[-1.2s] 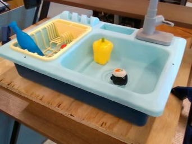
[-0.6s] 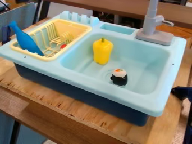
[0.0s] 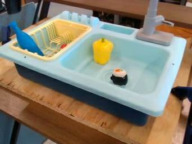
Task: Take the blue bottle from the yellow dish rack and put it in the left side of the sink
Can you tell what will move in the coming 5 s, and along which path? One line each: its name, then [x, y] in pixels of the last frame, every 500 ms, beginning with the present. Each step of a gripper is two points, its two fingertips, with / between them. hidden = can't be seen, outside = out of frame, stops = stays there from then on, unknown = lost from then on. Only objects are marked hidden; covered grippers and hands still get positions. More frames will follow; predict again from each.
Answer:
blue bottle: [28, 43] [28, 43] [28, 43] [28, 43] [28, 43] [47, 32] [66, 21] [73, 28] [72, 45] [72, 54] [74, 60]
black robot gripper: [14, 13]/[1, 11] [11, 18]/[0, 15] [19, 26]/[3, 24] [20, 31]/[6, 31] [18, 31]/[9, 32] outside outside outside [67, 28]/[59, 24] [69, 38]/[61, 34] [72, 45]/[64, 40]

